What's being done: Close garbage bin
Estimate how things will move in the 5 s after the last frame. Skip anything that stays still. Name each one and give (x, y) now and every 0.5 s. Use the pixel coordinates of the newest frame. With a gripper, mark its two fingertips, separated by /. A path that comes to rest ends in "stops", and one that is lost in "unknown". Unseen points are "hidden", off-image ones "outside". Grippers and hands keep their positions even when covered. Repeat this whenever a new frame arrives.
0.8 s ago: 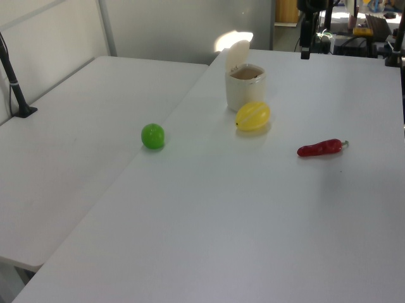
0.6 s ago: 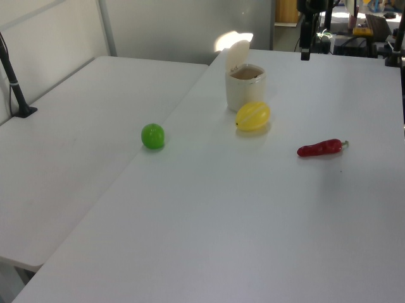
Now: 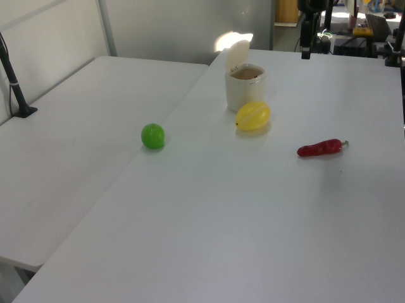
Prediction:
gripper: (312, 44)/(305, 58) (311, 46)/(306, 59) (308, 57)/(308, 59) (307, 60)/(307, 60) (293, 56)/(293, 56) (270, 48)/(270, 48) (255, 35)/(254, 35) (245, 25)/(244, 25) (240, 29)/(240, 29) (241, 32)/(241, 32) (243, 42)/(243, 42)

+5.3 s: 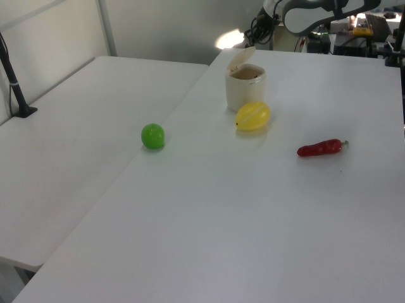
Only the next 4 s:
white garbage bin lid: (241, 59) (243, 65) (245, 69) stops
gripper: (248, 48)/(248, 48) (252, 59)/(252, 60) (253, 66)/(253, 66) (254, 72)/(254, 72) (254, 73)/(254, 73) (254, 73)/(254, 73) (253, 70)/(253, 70) (264, 66)/(264, 67) (278, 75)/(278, 75)

